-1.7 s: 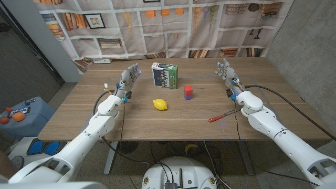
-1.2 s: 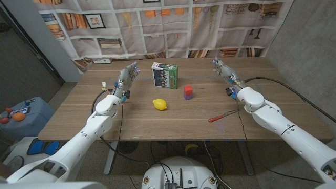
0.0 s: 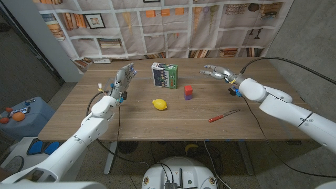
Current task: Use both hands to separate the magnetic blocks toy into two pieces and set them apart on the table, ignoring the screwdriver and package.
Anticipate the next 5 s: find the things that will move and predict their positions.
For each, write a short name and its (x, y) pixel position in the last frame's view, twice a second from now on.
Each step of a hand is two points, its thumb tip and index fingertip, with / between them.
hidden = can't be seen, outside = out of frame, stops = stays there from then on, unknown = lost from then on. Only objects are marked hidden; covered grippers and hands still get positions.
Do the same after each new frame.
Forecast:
left robot hand: (133, 64)/(136, 71) (130, 64)/(134, 72) (129, 65)/(133, 74) (129, 66)/(132, 75) (129, 67)/(133, 75) (129, 68)/(133, 76) (130, 69)/(134, 77) (130, 70)/(134, 78) stops
right robot hand: (200, 72)/(204, 66) (198, 77)/(202, 68) (198, 81)/(197, 69) (195, 85)/(193, 71) (193, 88)/(190, 74) (192, 91)/(188, 77) (191, 93)/(187, 80) (191, 94)/(187, 82) (190, 94)/(187, 83) stops

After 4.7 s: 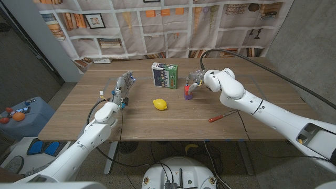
red magnetic cube: (188, 90) (188, 90) (188, 90) (188, 90) (189, 89) (190, 88) (189, 85) (188, 83) (188, 80) (188, 77) (189, 74)
purple magnetic cube: (188, 96) (188, 96) (188, 96) (188, 95) (188, 94) (188, 93) (186, 90) (184, 88) (183, 85) (181, 81) (181, 77)
left robot hand: (131, 71)/(135, 79) (131, 71)/(135, 79) (131, 71)/(135, 79) (131, 71)/(134, 79) (130, 71)/(134, 79) (131, 71)/(134, 79) (132, 70)/(135, 78) (134, 70)/(137, 78) (137, 69)/(138, 77) (141, 69)/(142, 77) (148, 69)/(146, 77)
right robot hand: (189, 93)/(187, 85) (189, 93)/(187, 85) (189, 93)/(187, 85) (190, 93)/(187, 85) (190, 92)/(188, 84) (191, 90)/(190, 82) (190, 88)/(190, 80) (190, 85)/(190, 77) (190, 82)/(191, 75) (190, 80)/(191, 72) (190, 77)/(192, 70)

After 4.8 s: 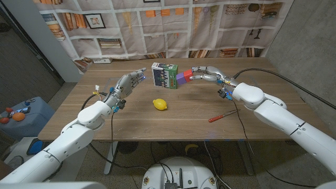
purple magnetic cube: (181, 78) (181, 75) (179, 74) (178, 71) stops
left robot hand: (145, 69)/(145, 77) (153, 69)/(149, 77) (159, 71)/(154, 77) (163, 71)/(159, 76) (165, 72)/(163, 75) (165, 72)/(166, 71) (169, 73)/(170, 69) (172, 74)/(172, 69) (175, 74)/(173, 69) (177, 74)/(175, 69) (178, 74)/(175, 69)
right robot hand: (190, 78)/(192, 70) (190, 76)/(192, 69) (188, 75)/(191, 69) (188, 73)/(190, 67) stops

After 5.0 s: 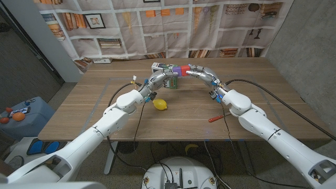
red magnetic cube: (185, 70) (186, 71) (187, 71) (189, 71) (191, 71) (192, 72) (194, 73) (195, 75) (196, 76) (196, 78) (196, 80)
purple magnetic cube: (177, 72) (178, 72) (178, 72) (178, 74) (177, 74) (176, 76) (174, 78) (173, 80) (168, 81) (162, 83) (155, 84)
left robot hand: (178, 74)/(175, 69) (180, 75)/(176, 70) (180, 75)/(177, 70) (180, 76)/(177, 71) (178, 77)/(175, 71) (177, 79)/(174, 73) (176, 81)/(174, 74) (174, 83)/(173, 75) (168, 85)/(167, 76) (162, 87)/(162, 77) (155, 89)/(154, 78)
right robot hand: (186, 72)/(188, 65) (187, 72)/(190, 66) (188, 72)/(191, 66) (190, 72)/(193, 66) (192, 72)/(194, 66) (193, 73)/(196, 68) (194, 74)/(197, 69) (196, 76)/(199, 70) (196, 77)/(200, 72) (197, 79)/(200, 74) (196, 81)/(200, 75)

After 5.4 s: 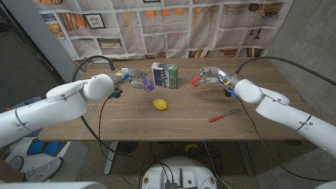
red magnetic cube: (196, 81) (197, 83) (197, 86) (198, 88) (199, 90) (200, 92) (200, 93) (200, 94) stops
purple magnetic cube: (149, 86) (147, 89) (144, 93) (142, 97) (143, 100) (144, 103) (145, 105) stops
left robot hand: (149, 91)/(148, 79) (146, 94)/(145, 83) (143, 98)/(143, 88) (141, 102)/(141, 91) (142, 105)/(142, 95) (143, 108)/(142, 97) (143, 109)/(143, 99) (143, 110)/(143, 100) stops
right robot hand: (196, 83)/(200, 77) (196, 85)/(200, 79) (197, 87)/(200, 80) (198, 90)/(201, 82) (199, 92)/(201, 84) (200, 94)/(201, 86) (200, 95)/(201, 87) (201, 96)/(201, 88) (201, 98)/(200, 89) stops

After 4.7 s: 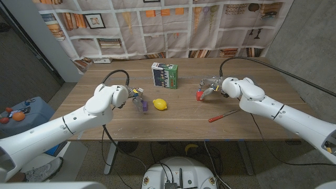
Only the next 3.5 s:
left robot hand: (141, 111)/(142, 100) (141, 110)/(142, 99) (140, 109)/(141, 96) (141, 104)/(141, 92) (142, 99)/(140, 88) (141, 92)/(138, 82) (139, 85)/(136, 76) (138, 78)/(134, 70)
right robot hand: (201, 99)/(199, 90) (198, 99)/(198, 88) (198, 97)/(198, 86) (199, 92)/(200, 82) (200, 88)/(202, 78) (204, 84)/(204, 75) (209, 80)/(207, 72) (214, 77)/(209, 69)

